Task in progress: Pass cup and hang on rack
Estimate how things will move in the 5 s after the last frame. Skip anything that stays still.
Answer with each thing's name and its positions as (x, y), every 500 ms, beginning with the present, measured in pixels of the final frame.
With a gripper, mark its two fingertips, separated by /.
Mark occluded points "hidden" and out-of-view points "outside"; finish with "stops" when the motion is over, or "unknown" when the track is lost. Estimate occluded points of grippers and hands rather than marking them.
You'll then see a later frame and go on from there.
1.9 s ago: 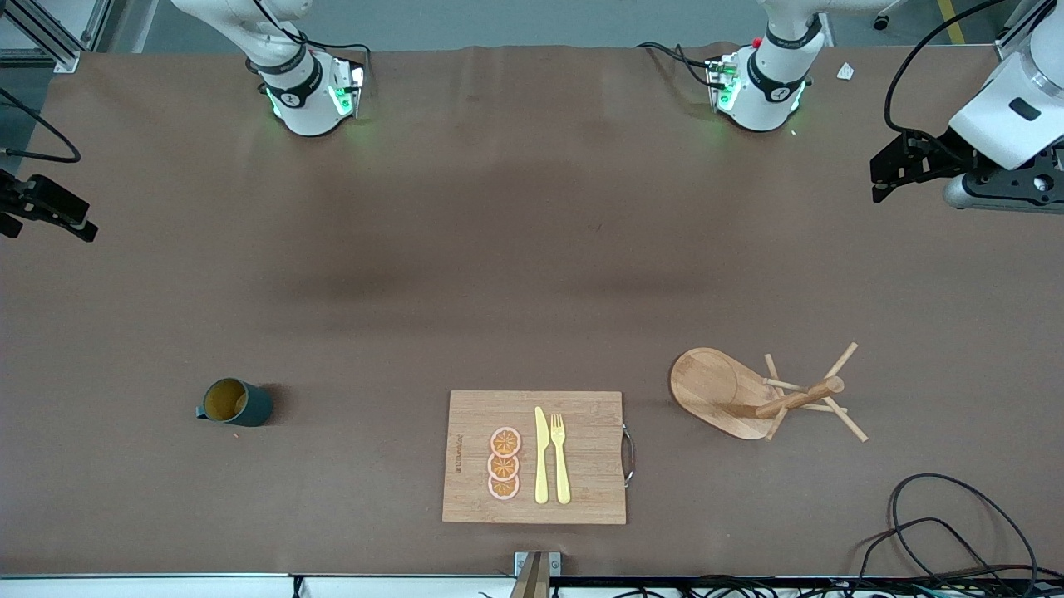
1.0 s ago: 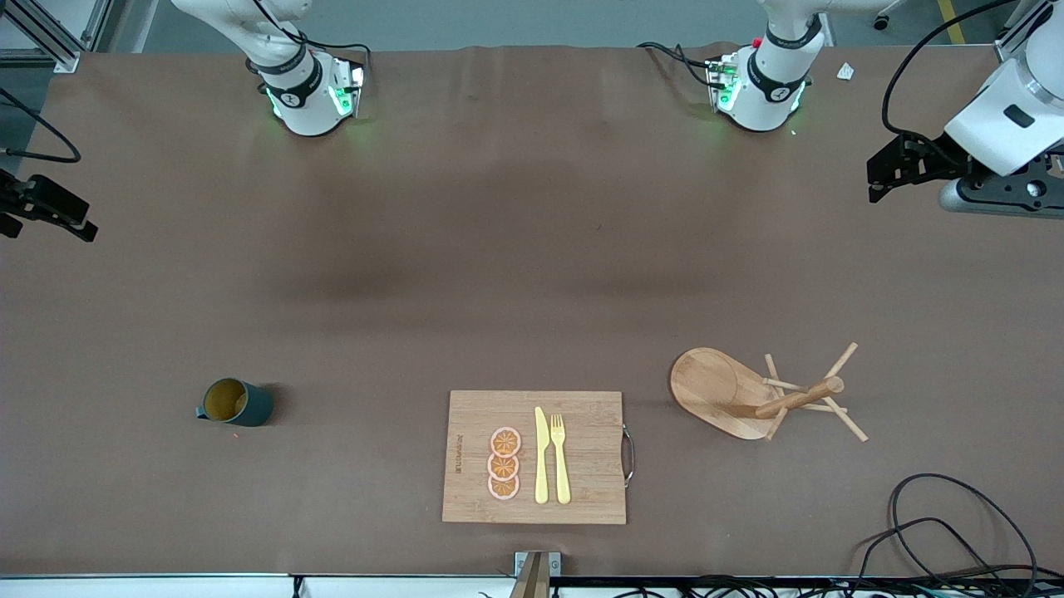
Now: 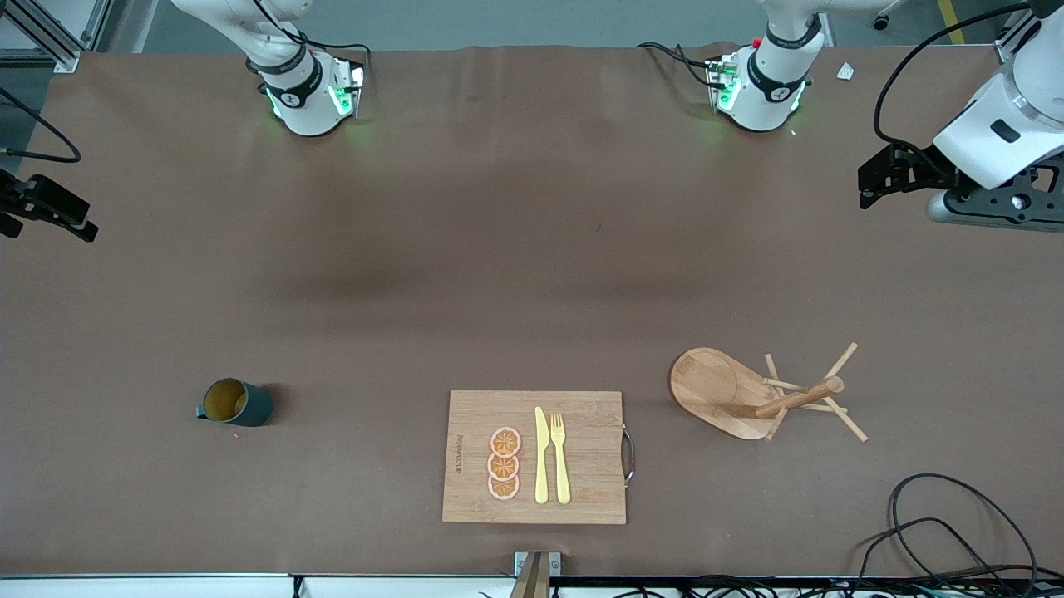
dark teal mug: (234, 402) (234, 402) (234, 402) (234, 402) (234, 402) (234, 402) (234, 402) (261, 399) (374, 365) (508, 305) (544, 288)
robot's right gripper: (21, 231)/(91, 235) (63, 265)/(128, 267) (117, 336)/(176, 335) (148, 366)/(205, 365) (199, 390)/(249, 392) (226, 399)/(269, 401) (245, 399)/(259, 400) (260, 397)/(263, 397) (386, 368)/(388, 369) (547, 294)/(549, 295) (614, 253)/(616, 254)

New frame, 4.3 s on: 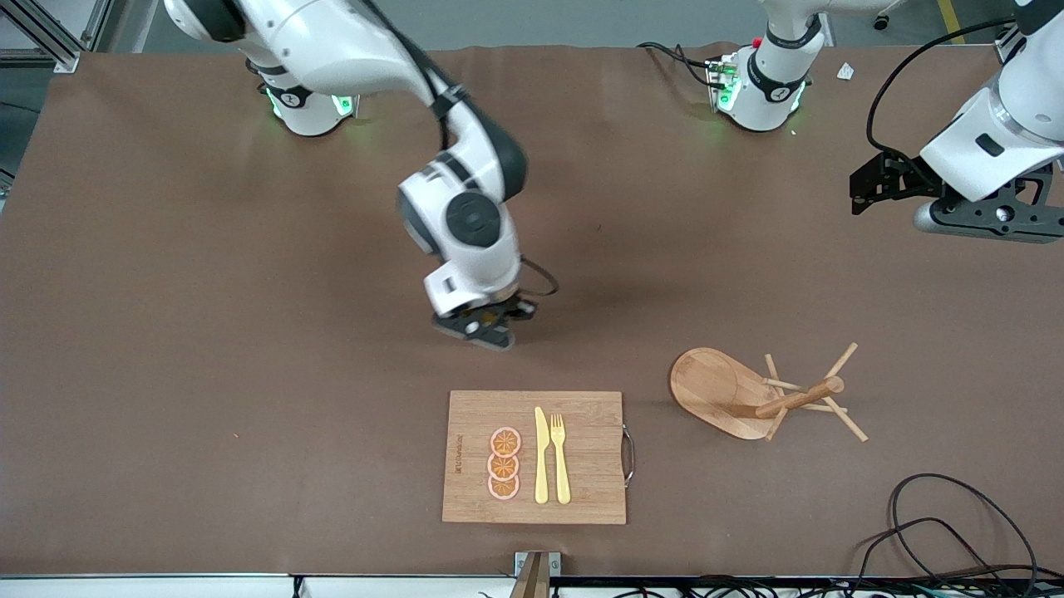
dark teal mug: (497, 311) (533, 294) (568, 277) (604, 260) stops
robot's left gripper: (856, 209)/(928, 217) (849, 208)/(919, 217) (847, 210)/(918, 219) (842, 212)/(912, 221) (783, 216)/(851, 229) (667, 247)/(730, 247) (574, 231)/(629, 219) (537, 225)/(582, 206) (539, 252)/(570, 222) (543, 260)/(567, 229) (563, 266)/(583, 235)
robot's right gripper: (504, 313)/(506, 314) (599, 261)/(601, 262) (616, 255)/(621, 257) (595, 269)/(631, 284) (501, 333)/(549, 348) (302, 378)/(355, 396) (157, 380)/(213, 397) (80, 342)/(141, 355) (50, 286)/(114, 297) (47, 262)/(111, 271) (34, 247)/(99, 256)

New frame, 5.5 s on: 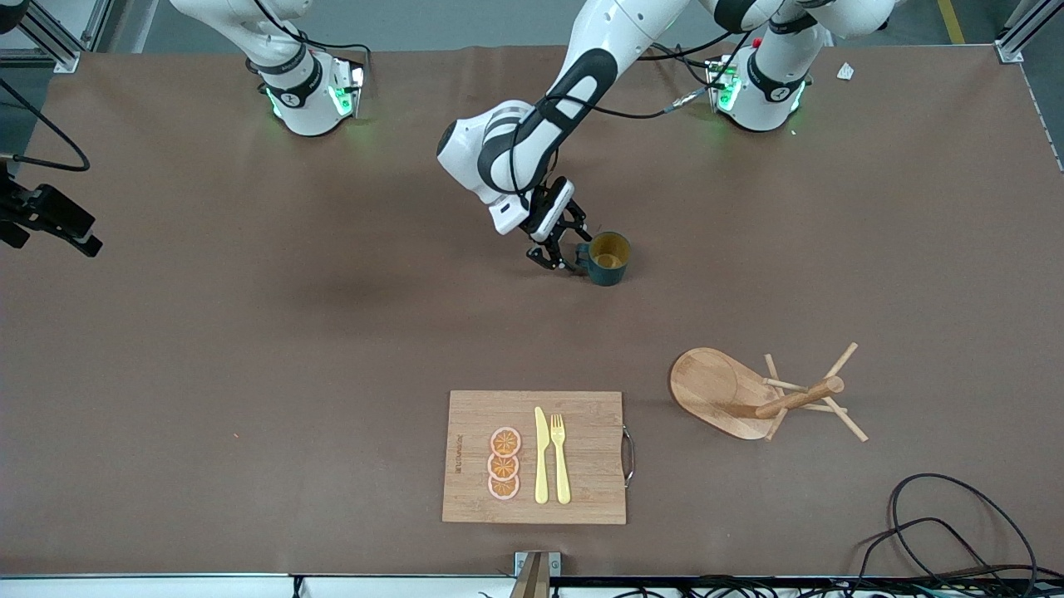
dark teal mug: (605, 259) (607, 261) (610, 273) (628, 280) (649, 289) (682, 313) (707, 353) (728, 380) (739, 386) (746, 390) (758, 394)
robot's left gripper: (573, 267)/(589, 240) (580, 261)/(589, 246) (582, 269)/(588, 260) (590, 271)/(595, 262) (625, 279)/(632, 268) (678, 308)/(684, 297) (724, 359)/(726, 347) (756, 389)/(755, 376) (760, 393)/(759, 379) (772, 398)/(770, 384) (784, 401)/(782, 388)

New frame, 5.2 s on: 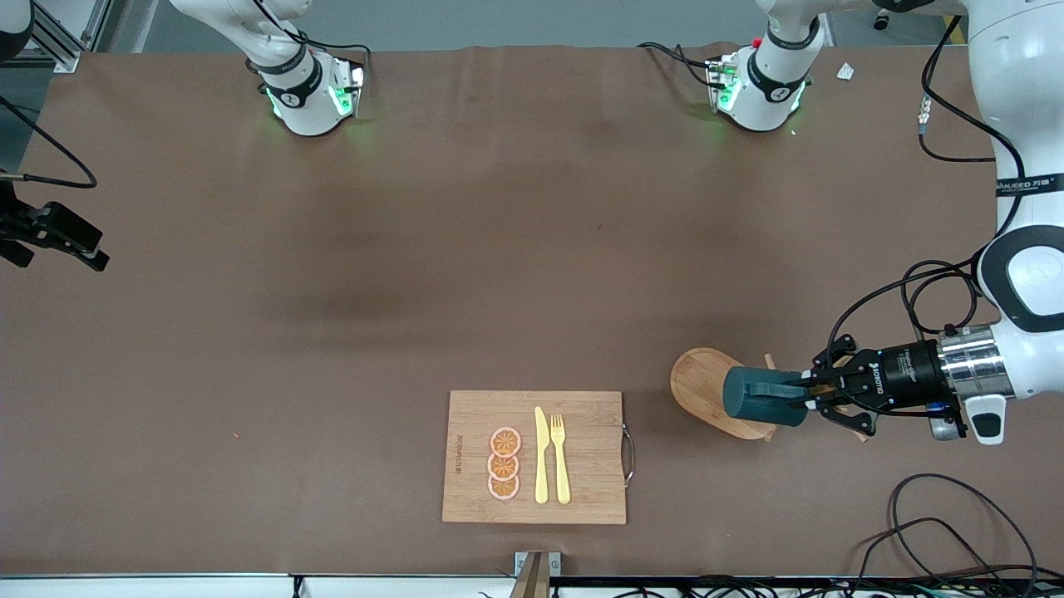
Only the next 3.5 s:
robot's left gripper: (789, 403)/(787, 389) (796, 405)/(794, 392) (798, 411)/(794, 387) (809, 413)/(802, 354) (799, 355)/(828, 314) (875, 282)/(942, 268) (901, 200)/(971, 196) (877, 172)/(947, 171)

